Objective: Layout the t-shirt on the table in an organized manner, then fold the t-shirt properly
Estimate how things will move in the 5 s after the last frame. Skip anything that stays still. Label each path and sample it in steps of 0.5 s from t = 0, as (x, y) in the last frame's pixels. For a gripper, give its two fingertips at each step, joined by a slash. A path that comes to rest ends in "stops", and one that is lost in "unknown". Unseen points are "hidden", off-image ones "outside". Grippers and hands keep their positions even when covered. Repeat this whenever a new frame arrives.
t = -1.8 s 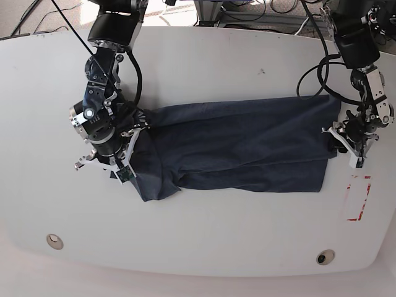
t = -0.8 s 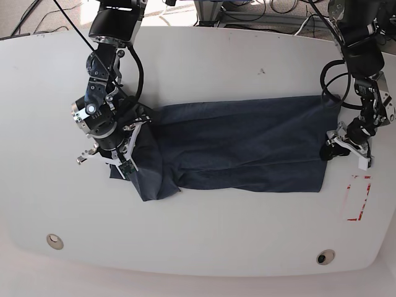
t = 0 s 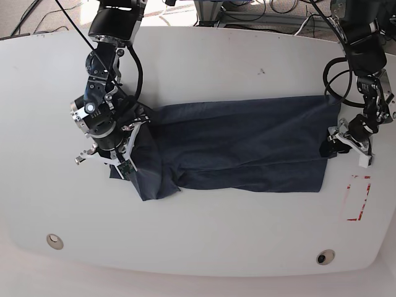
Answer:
navy t-shirt: (224, 146) (223, 146) (223, 146) (223, 146) (223, 146) (224, 146) (225, 147) (226, 147) (229, 147) (233, 144) (227, 143)
robot's left gripper: (338, 154)/(324, 157) (326, 160)/(311, 161) (327, 159)/(312, 161) (334, 157)/(320, 159) (331, 156)/(324, 157) (328, 157)/(327, 157) (332, 165)/(332, 165) (335, 172)/(335, 172) (345, 174)/(344, 174) (365, 175)/(356, 174) (377, 172)/(360, 168)

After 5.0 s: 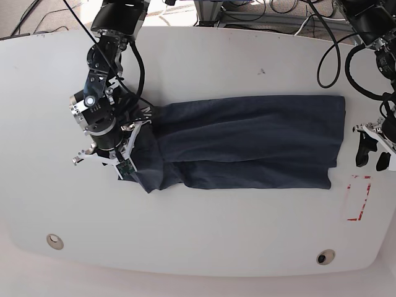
robot's left gripper: (377, 172)/(360, 168) (363, 173)/(349, 173) (357, 177)/(340, 181) (345, 166)/(329, 171) (338, 160)/(323, 164) (344, 147)/(330, 152) (340, 151)/(325, 156) (330, 158)/(314, 162) (330, 160)/(314, 164) (336, 161)/(320, 165) (339, 169)/(322, 171)

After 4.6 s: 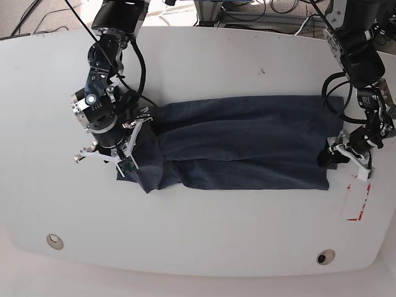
robot's left gripper: (338, 165)/(322, 168) (339, 168)/(322, 171) (348, 162)/(332, 165) (343, 153)/(327, 156) (331, 156)/(315, 159) (333, 161)/(316, 164) (333, 161)/(316, 164) (330, 161)/(319, 163) (325, 162)/(324, 162) stops

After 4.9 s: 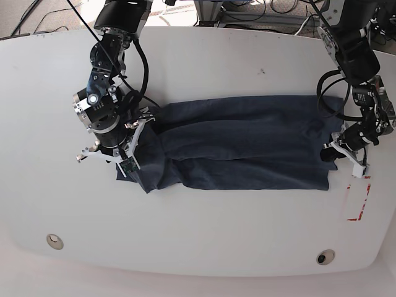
robot's left gripper: (325, 162)/(325, 162) (328, 158)/(321, 159) (328, 159)/(321, 160) (334, 169)/(326, 170) (333, 167)/(325, 167) (348, 157)/(340, 158) (340, 145)/(332, 147) (334, 150)/(326, 151) (335, 155)/(330, 156) (328, 156)/(325, 156) (318, 157)/(315, 158)

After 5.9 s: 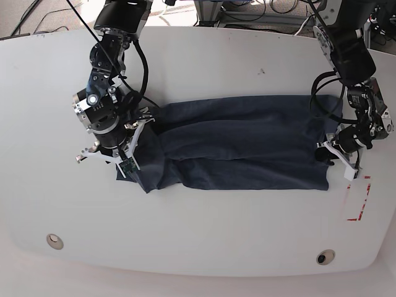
navy t-shirt: (226, 143) (228, 147) (227, 163) (223, 193) (220, 222) (221, 242) (227, 230) (238, 198) (213, 166) (209, 144) (205, 121)
robot's left gripper: (320, 163)/(319, 163) (335, 187)/(335, 187) (349, 209)/(349, 209) (365, 241)/(364, 241) (383, 279)/(382, 279) outside outside (367, 246)/(367, 245) (356, 172)/(356, 171) (356, 117)/(355, 116) (351, 80)/(350, 80)
robot's right gripper: (127, 164)/(126, 164) (124, 171)/(122, 172) (108, 196)/(106, 197) (86, 232)/(84, 233) (61, 264)/(60, 265) (41, 295)/(40, 295) (46, 278)/(45, 278) (62, 221)/(61, 222) (73, 164)/(72, 165) (86, 109)/(85, 110) (96, 69)/(95, 70)

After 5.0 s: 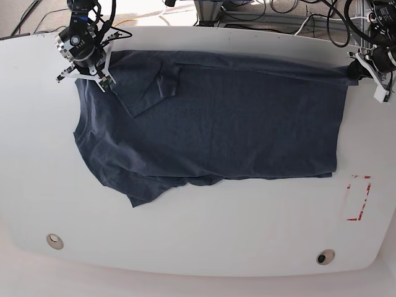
navy t-shirt: (205, 121) (206, 112) (206, 108) stops
robot's left gripper: (351, 80)/(350, 80) (351, 64)/(350, 64) (350, 58)/(349, 58) (363, 57)/(346, 48) (384, 76)/(366, 68) (383, 123)/(364, 118) (379, 125)/(360, 120) (359, 132)/(342, 125) (333, 159)/(314, 152) (332, 180)/(313, 177) (327, 173)/(310, 171)
robot's right gripper: (96, 69)/(95, 70) (97, 58)/(96, 59) (99, 51)/(98, 52) (100, 46)/(85, 57) (92, 55)/(71, 73) (80, 100)/(58, 116) (81, 77)/(59, 94) (76, 116)/(53, 131) (93, 163)/(70, 174) (115, 176)/(92, 185) (122, 174)/(101, 181)

